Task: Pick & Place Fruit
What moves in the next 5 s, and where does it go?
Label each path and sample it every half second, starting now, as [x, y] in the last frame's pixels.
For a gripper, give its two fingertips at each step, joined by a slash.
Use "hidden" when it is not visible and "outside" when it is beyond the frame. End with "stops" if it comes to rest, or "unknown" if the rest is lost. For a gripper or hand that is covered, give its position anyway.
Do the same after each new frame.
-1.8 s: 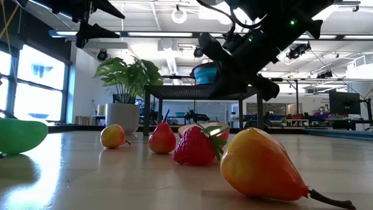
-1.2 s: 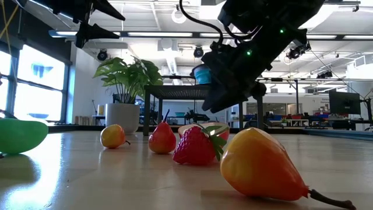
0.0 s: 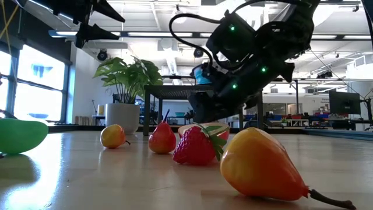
small strawberry: hidden hidden hidden hidden [194, 90] [197, 27] [209, 5] hidden [223, 13] [229, 44] [234, 59]
robot's right gripper: [195, 123]/[208, 120] [196, 126]/[205, 124] [200, 125]/[202, 124] [198, 126]/[198, 126] [187, 80]/[187, 80] [193, 21]/[193, 21] outside outside outside [225, 38]/[225, 38] [233, 55]/[233, 55]

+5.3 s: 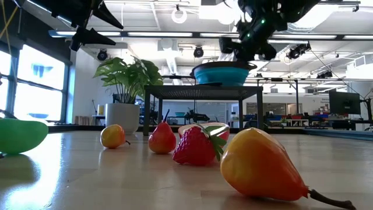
robot's left gripper: [116, 43]/[123, 29] [116, 44]/[123, 29] [115, 45]/[122, 31] [115, 46]/[122, 32] [115, 45]/[123, 30] [119, 37]/[123, 19] [114, 27]/[117, 5] [109, 21]/outside [115, 9]/outside outside outside
robot's right gripper: [233, 63]/[233, 63] [233, 67]/[233, 67] [225, 61]/[230, 62] [221, 28]/[225, 30] [215, 4]/[218, 7] outside outside outside stops

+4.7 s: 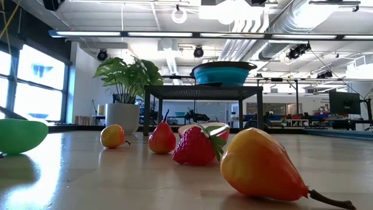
large strawberry with green leaves: [198, 146] [198, 146] [198, 146] [198, 146] [198, 146] [198, 146] [198, 146] [198, 146] [198, 146] [196, 146] [187, 146]
robot's right gripper: outside outside outside outside outside outside/[190, 3] outside/[188, 12] outside/[189, 31] [206, 79]/[186, 89] [217, 131]/[192, 124] [220, 161]/[195, 146]

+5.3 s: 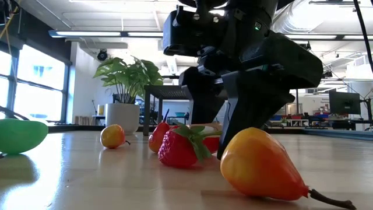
red apple half: [203, 136] [200, 136] [196, 119] [192, 92] hidden hidden [209, 16] [216, 28] [222, 48] hidden hidden
robot's right gripper: [219, 161]/[194, 145] [216, 159]/[192, 144] [213, 153]/[195, 143] [185, 61]/[179, 70] outside/[180, 1] outside [196, 4]/[205, 6] [208, 31]/[216, 31] [215, 47]/[223, 48] [218, 69]/[226, 69] [220, 74]/[229, 73]

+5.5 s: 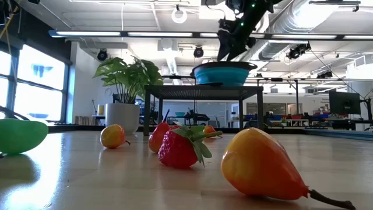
robot's right gripper: [219, 60]/[228, 61] [212, 33]/[219, 38] [203, 3]/[208, 16] outside outside outside/[252, 1] outside/[290, 15] [274, 54]/[298, 73] [229, 116]/[246, 126] [210, 119]/[222, 126] [209, 117]/[225, 122]

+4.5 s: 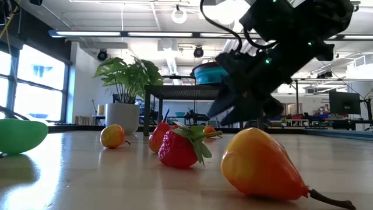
small orange pear: [209, 132] [209, 132] [209, 132] [209, 132] [209, 132] [209, 132] hidden hidden [192, 76] hidden hidden
robot's right gripper: [210, 119]/[222, 126] [209, 117]/[225, 122] [200, 131]/[219, 138] [194, 133]/[213, 137] [198, 132]/[216, 136] [201, 133]/[215, 137] [201, 135]/[209, 137] [188, 116]/[196, 120] [186, 48]/[191, 56] outside/[198, 5] outside

